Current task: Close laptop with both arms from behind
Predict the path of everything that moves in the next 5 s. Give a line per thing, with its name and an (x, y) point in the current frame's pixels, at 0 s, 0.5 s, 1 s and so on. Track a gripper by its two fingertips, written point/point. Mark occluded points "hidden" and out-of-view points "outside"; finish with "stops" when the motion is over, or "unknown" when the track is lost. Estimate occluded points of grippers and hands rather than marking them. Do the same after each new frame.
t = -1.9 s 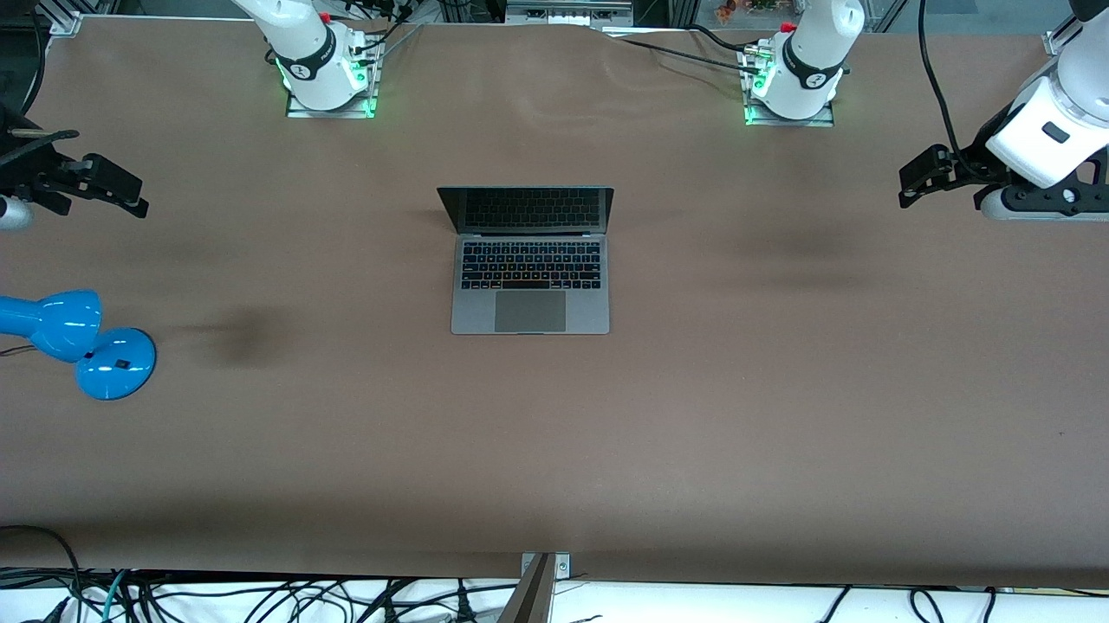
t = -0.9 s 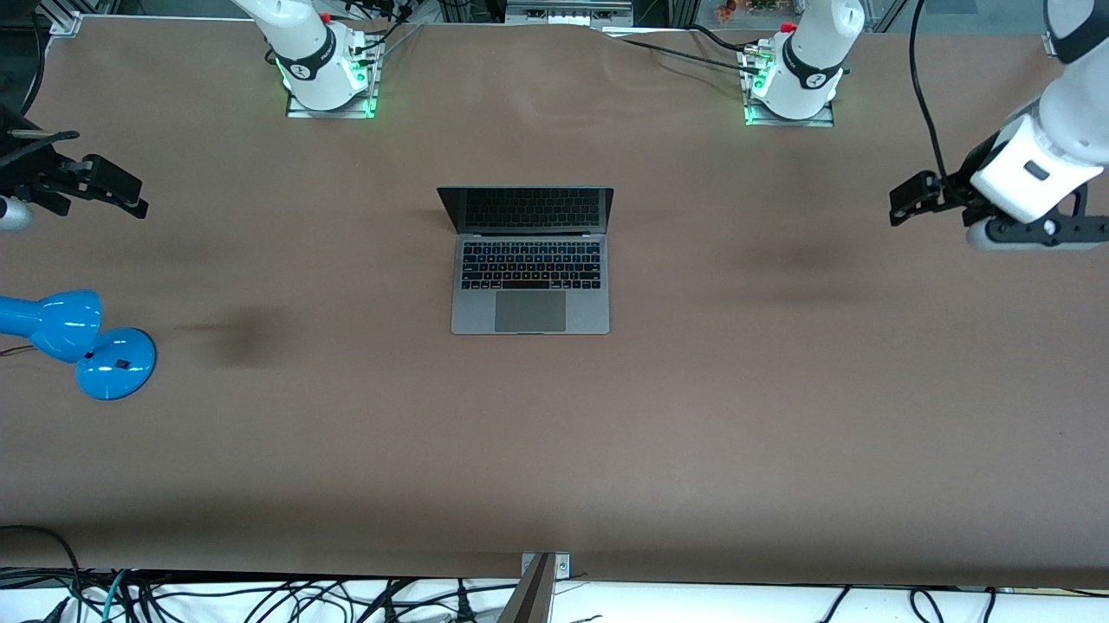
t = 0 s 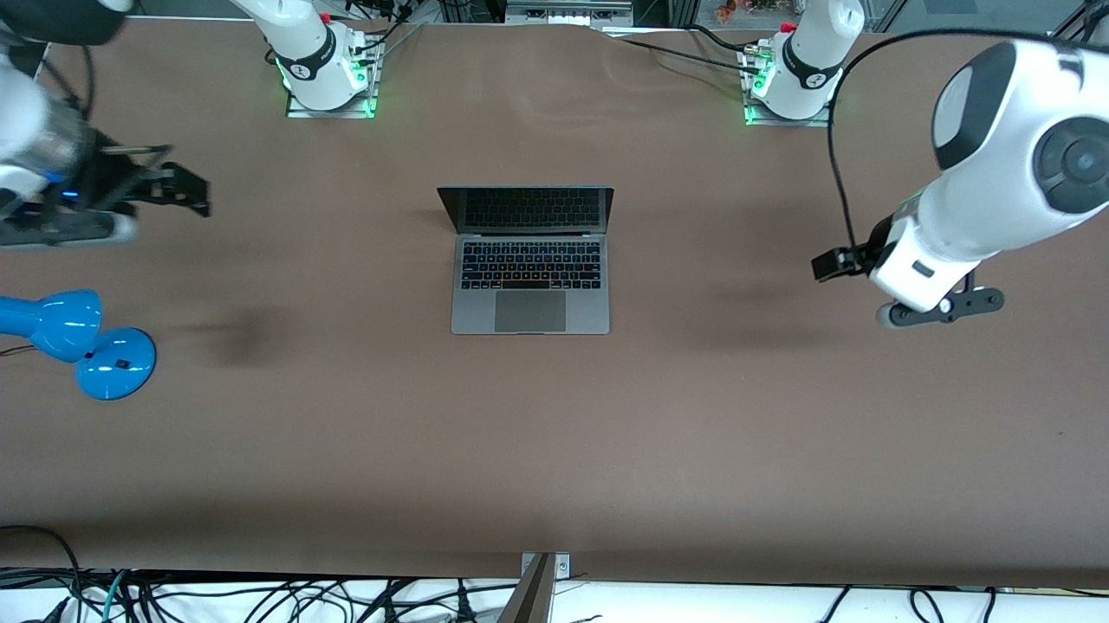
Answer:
robot's left gripper: (823, 277)/(885, 265) (772, 281)/(830, 267) (691, 250)/(749, 237) (623, 197)/(664, 189) (608, 159)/(610, 158) (603, 147)/(603, 147) (595, 167)/(596, 167) (599, 179)/(599, 179) (599, 191)/(599, 191) (600, 202)/(601, 202) (602, 214)/(602, 213)
robot's right gripper: (140, 215)/(207, 211) (250, 199)/(289, 190) (345, 170)/(347, 170) (392, 157)/(392, 157) (430, 151)/(430, 151) (449, 173)/(450, 173) (454, 186)/(454, 186) (456, 193)/(457, 193) (456, 178)/(456, 178) (458, 188)/(459, 188) (458, 200)/(458, 199)

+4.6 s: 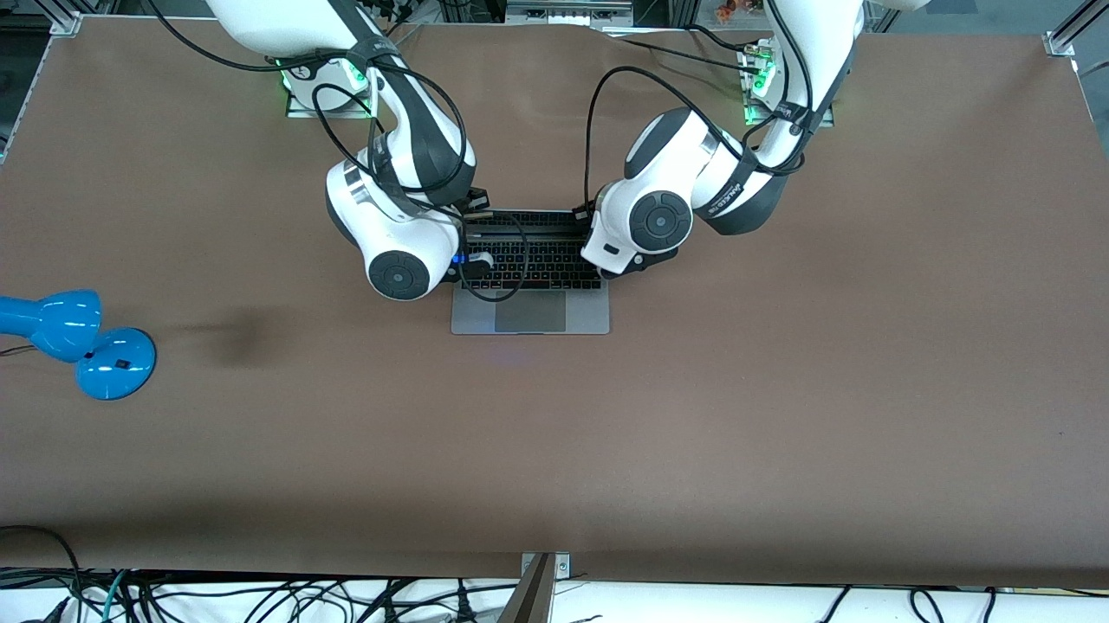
robot's left gripper: (600, 204)/(601, 203) (602, 216)/(602, 216) (603, 233)/(604, 232) (602, 247)/(603, 247) (600, 257)/(600, 257) (597, 269)/(597, 269) (596, 277)/(597, 276) (594, 282)/(594, 282) (596, 285)/(596, 285) (596, 285)/(596, 285) (592, 300)/(614, 289)
robot's right gripper: (458, 190)/(459, 190) (458, 202)/(459, 202) (458, 223)/(458, 223) (459, 239)/(460, 239) (454, 252)/(454, 252) (454, 273)/(455, 273) (453, 293)/(453, 293) (455, 303)/(455, 303) (458, 314)/(458, 314) (459, 319)/(460, 319) (406, 340)/(431, 337)

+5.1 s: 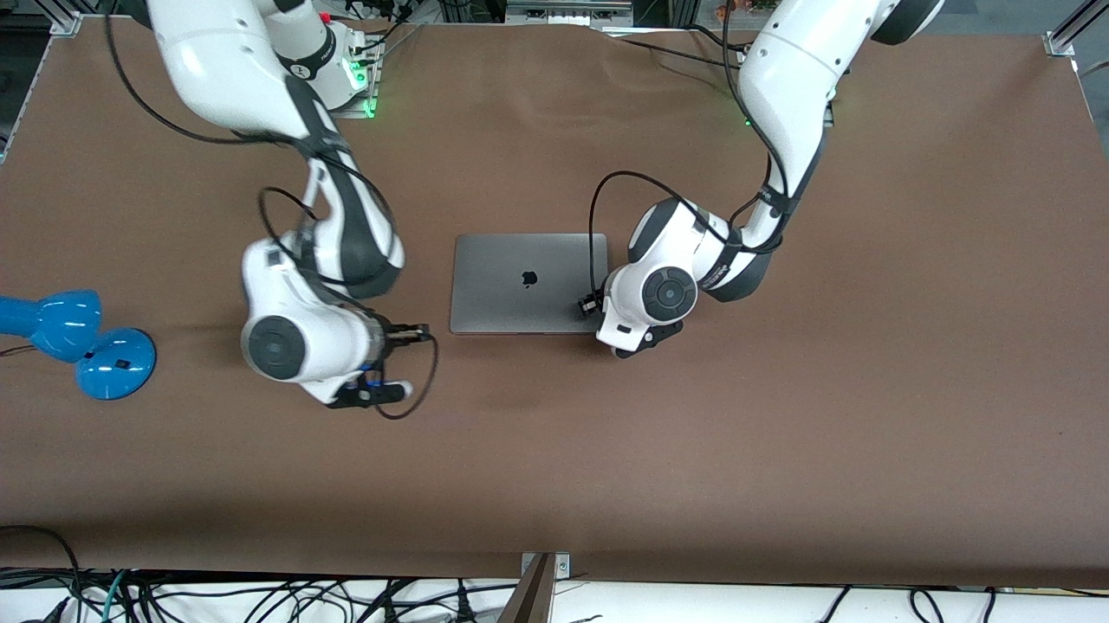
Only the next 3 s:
robot's left gripper: (591, 301)/(618, 288) (637, 293)/(685, 273) (735, 266)/(793, 251) (806, 214)/(871, 208) (856, 193)/(927, 190) (839, 190)/(910, 190) (832, 199)/(901, 198)
robot's right gripper: (388, 337)/(419, 333) (230, 312)/(287, 311) (140, 284)/(205, 288) (81, 260)/(152, 264) (75, 241)/(148, 245) (81, 213)/(154, 216) (82, 212)/(153, 216)

